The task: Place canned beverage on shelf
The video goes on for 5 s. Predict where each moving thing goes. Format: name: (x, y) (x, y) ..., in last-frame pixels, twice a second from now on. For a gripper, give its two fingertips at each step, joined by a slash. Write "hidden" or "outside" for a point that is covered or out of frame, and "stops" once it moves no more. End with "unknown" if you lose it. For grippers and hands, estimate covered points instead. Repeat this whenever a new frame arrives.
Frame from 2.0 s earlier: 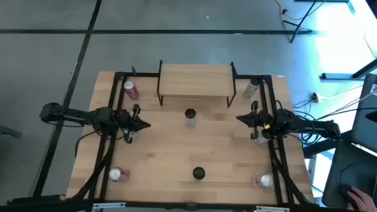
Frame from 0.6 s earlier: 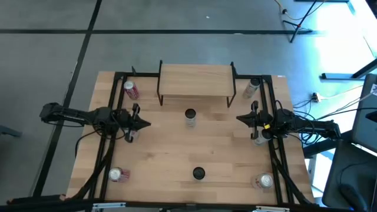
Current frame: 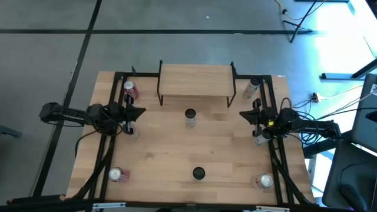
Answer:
slim silver can with black top: (190, 118) (190, 118) (190, 118) (190, 118) (190, 118) (190, 118) (191, 117) (199, 109) (217, 82) (225, 69) (226, 66)
robot's left gripper: (146, 109)/(146, 109) (159, 108)/(159, 108) (163, 111)/(163, 111) stops
robot's right gripper: (240, 113)/(240, 113) (229, 105)/(229, 105) (206, 105)/(207, 104) (194, 113)/(197, 100) (189, 118)/(192, 105) (188, 120)/(190, 108) (187, 122)/(188, 112) (195, 112)/(196, 103) (216, 79)/(219, 70) (223, 67)/(225, 60) (224, 66)/(226, 58)

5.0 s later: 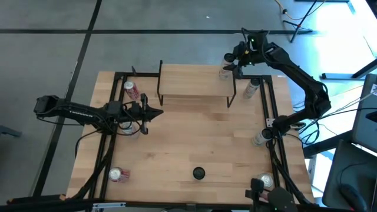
slim silver can with black top: (251, 88) (251, 88) (251, 88) (251, 88) (251, 88) (251, 88) (251, 88) (251, 89) (247, 100) (242, 114) (226, 127)
robot's right gripper: (224, 66)/(226, 58) (224, 68)/(225, 61) (227, 66)/(231, 54) (241, 75)/(249, 65) (250, 80)/(260, 70) (249, 85)/(258, 75) (248, 88)/(258, 78) (251, 89)/(256, 83) (249, 100)/(254, 93) (246, 114)/(249, 106) (228, 130)/(229, 121)

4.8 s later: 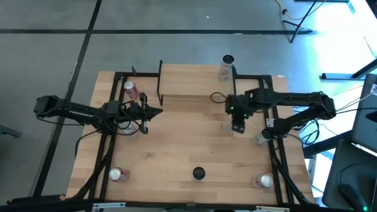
slim silver can with black top: (229, 124) (221, 133) (221, 132) (221, 132) (221, 132) (221, 132) (222, 118) (227, 89) (225, 82) stops
robot's right gripper: (233, 123)/(235, 115) (227, 132)/(227, 124) (227, 133)/(229, 119) (225, 132)/(226, 118) (220, 137)/(219, 123) (217, 134)/(217, 126) (217, 120)/(218, 111) (222, 86)/(226, 78) (220, 80)/(224, 73) (220, 77)/(226, 66) (224, 96)/(227, 84)

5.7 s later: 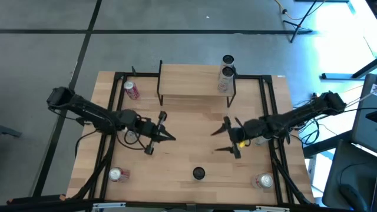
slim silver can with black top: (199, 174) (199, 174) (199, 174) (200, 174) (202, 174) (200, 168) (196, 150) (195, 147) stops
robot's left gripper: (177, 140)/(177, 140) (185, 154)/(183, 157) (189, 169)/(187, 175) (196, 173)/(196, 180) (197, 171)/(197, 177) (190, 168)/(190, 175) (188, 170)/(187, 176) (190, 167)/(189, 173) (183, 161)/(182, 167) (183, 140)/(183, 145) (186, 138)/(186, 143)
robot's right gripper: (214, 149)/(211, 136) (214, 168)/(208, 155) (208, 176)/(203, 163) (205, 178)/(201, 165) (202, 180)/(198, 167) (200, 171)/(197, 163) (197, 154)/(193, 146) (196, 152)/(191, 141) (202, 148)/(199, 135) (202, 150)/(204, 136) (195, 151)/(198, 137)

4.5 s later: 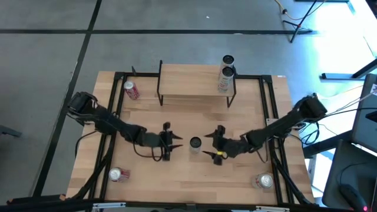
slim silver can with black top: (195, 145) (195, 145) (194, 141) (195, 142) (197, 142) (197, 142) (198, 142) (198, 142) (199, 142) (201, 140) (200, 110)
robot's left gripper: (183, 140)/(183, 145) (186, 138)/(186, 143) (187, 141)/(186, 147) (187, 131)/(187, 136) (191, 138)/(191, 143) (192, 142)/(191, 147) (192, 142)/(192, 147) (192, 142)/(191, 147) (192, 142)/(191, 147) (189, 147)/(188, 153) (187, 152)/(186, 158)
robot's right gripper: (202, 150)/(204, 136) (195, 151)/(198, 137) (192, 146)/(194, 132) (191, 147)/(193, 134) (193, 149)/(194, 136) (195, 148)/(197, 134) (193, 149)/(195, 135) (193, 144)/(196, 130) (197, 144)/(199, 133) (198, 141)/(199, 132) (199, 113)/(200, 103)

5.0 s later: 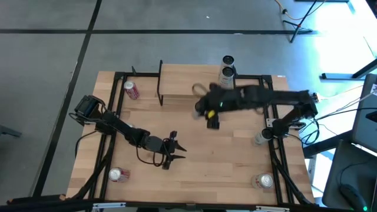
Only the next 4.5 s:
slim silver can with black top: (200, 110) (209, 78) (211, 69) stops
robot's right gripper: (199, 113)/(200, 103) (209, 79)/(210, 70) (211, 68)/(213, 60) (210, 69)/(212, 61) (210, 70)/(212, 61) (212, 68)/(216, 55) (222, 92)/(225, 80) (237, 120)/(242, 108) (251, 128)/(259, 118) (255, 131)/(264, 122)

